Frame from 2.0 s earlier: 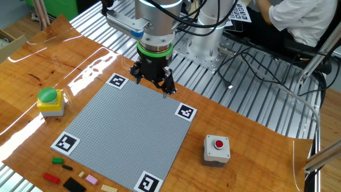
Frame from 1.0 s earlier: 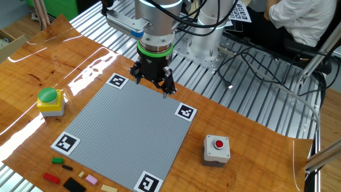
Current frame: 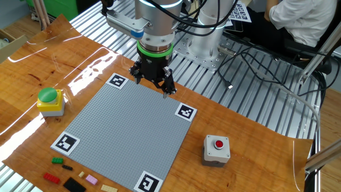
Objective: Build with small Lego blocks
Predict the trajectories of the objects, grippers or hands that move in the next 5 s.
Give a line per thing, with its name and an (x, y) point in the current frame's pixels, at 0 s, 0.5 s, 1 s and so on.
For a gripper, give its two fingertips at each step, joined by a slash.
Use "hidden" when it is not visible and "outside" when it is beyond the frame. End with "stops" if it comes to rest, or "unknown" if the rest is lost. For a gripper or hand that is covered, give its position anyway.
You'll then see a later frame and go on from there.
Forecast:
gripper: (166, 96)/(139, 82) (165, 96)/(140, 83) (159, 96)/(146, 89) (151, 99)/(151, 99) (145, 105)/(145, 105) (137, 111)/(137, 111) (130, 116)/(130, 116) (128, 119)/(128, 119) (124, 123)/(124, 123) (121, 127)/(121, 127) (119, 130)/(119, 130)

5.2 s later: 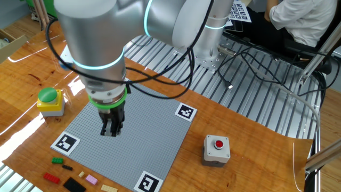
gripper: (117, 133)/(117, 133) (118, 133)/(118, 133) (118, 134)/(118, 134) (117, 135)/(117, 135) (118, 134)/(118, 134) (118, 134)/(118, 134) (112, 144)/(112, 144) (105, 154)/(105, 154) (99, 161)/(99, 161) (91, 170)/(93, 168) (89, 176)/(92, 171)

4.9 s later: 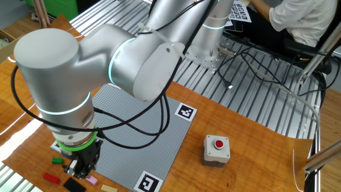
gripper: (89, 176)/(93, 170) (89, 180)/(93, 174) (89, 181)/(93, 176) (88, 184)/(91, 179) (88, 184)/(92, 178) (89, 186)/(96, 175) (91, 183)/(98, 172) (90, 183)/(97, 172) (92, 181)/(95, 175) stops

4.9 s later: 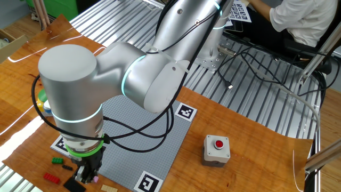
pink Lego brick: (93, 178) (92, 179) (96, 175) (100, 171) (110, 165) (117, 160) (118, 156) (115, 153) stops
gripper: (92, 180)/(95, 176) (92, 182)/(94, 178) (94, 181)/(95, 177) (103, 172)/(102, 169) (113, 165)/(111, 162) (120, 160)/(117, 158) (121, 155)/(118, 154) (119, 151)/(116, 150) stops

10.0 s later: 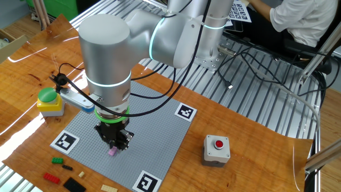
gripper: (121, 151)/(113, 147) (117, 149)/(117, 149) (116, 149)/(116, 149) (115, 149)/(115, 149) (115, 150)/(115, 150) (117, 149)/(114, 147) (117, 151)/(110, 145) (104, 153)/(101, 148) (92, 155)/(90, 149) (78, 160)/(79, 154) (68, 165)/(70, 160)

